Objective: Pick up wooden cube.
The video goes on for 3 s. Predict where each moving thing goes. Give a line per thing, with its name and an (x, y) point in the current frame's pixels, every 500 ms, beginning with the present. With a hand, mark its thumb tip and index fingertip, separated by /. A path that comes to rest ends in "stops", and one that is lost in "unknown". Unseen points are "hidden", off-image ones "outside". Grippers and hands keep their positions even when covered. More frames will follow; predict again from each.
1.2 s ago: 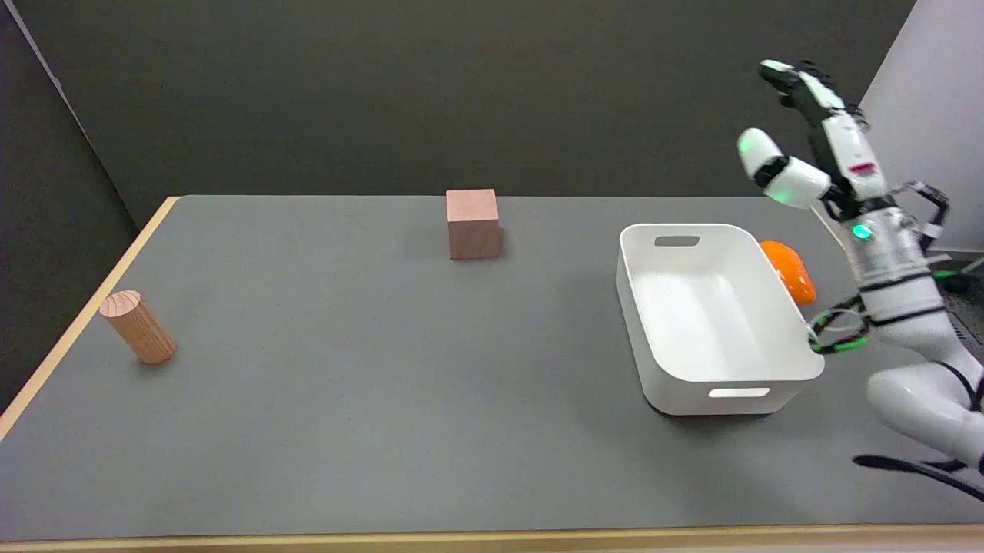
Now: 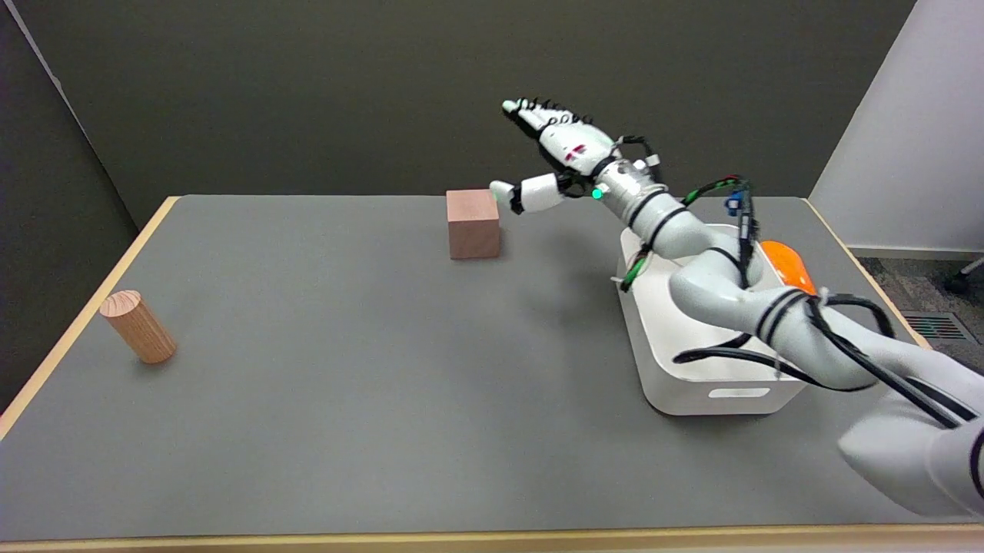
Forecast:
white robot hand: (492, 186)/(504, 106) (470, 203)/(478, 126) (455, 218)/(462, 143) (453, 230)/(462, 157) (456, 241)/(461, 173) (459, 244)/(457, 182) (455, 243)/(457, 194)

